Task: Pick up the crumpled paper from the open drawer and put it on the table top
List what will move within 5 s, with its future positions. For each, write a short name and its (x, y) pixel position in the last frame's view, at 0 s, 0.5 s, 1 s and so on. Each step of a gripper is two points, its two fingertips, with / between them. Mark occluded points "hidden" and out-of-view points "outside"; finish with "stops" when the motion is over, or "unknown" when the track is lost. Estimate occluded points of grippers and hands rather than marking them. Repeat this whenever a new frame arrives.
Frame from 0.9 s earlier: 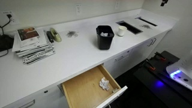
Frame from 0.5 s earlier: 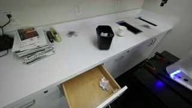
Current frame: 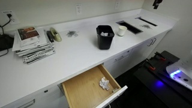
gripper: (154, 6)/(155, 9) (143, 15)/(150, 19) (134, 28)/(145, 35) (134, 29)/(145, 35) (123, 39)/(132, 47) (116, 55)/(124, 63) (110, 64)/(118, 72) (104, 69)/(112, 76) (100, 74)/(108, 82) (98, 76)/(105, 83) (99, 76)/(105, 83)

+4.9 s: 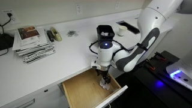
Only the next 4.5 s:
crumpled white paper: (104, 84) (104, 84) (104, 84) (101, 77) (96, 66) (91, 59) (87, 53) (83, 52) stops
gripper: (99, 76)/(105, 83) (101, 78)/(104, 82) (102, 80)/(102, 80) (99, 77)/(100, 78) (95, 64)/(95, 64) (90, 47)/(90, 48) (86, 46)/(86, 46) (83, 45)/(84, 50) (84, 37)/(86, 48) (96, 39)/(101, 50)

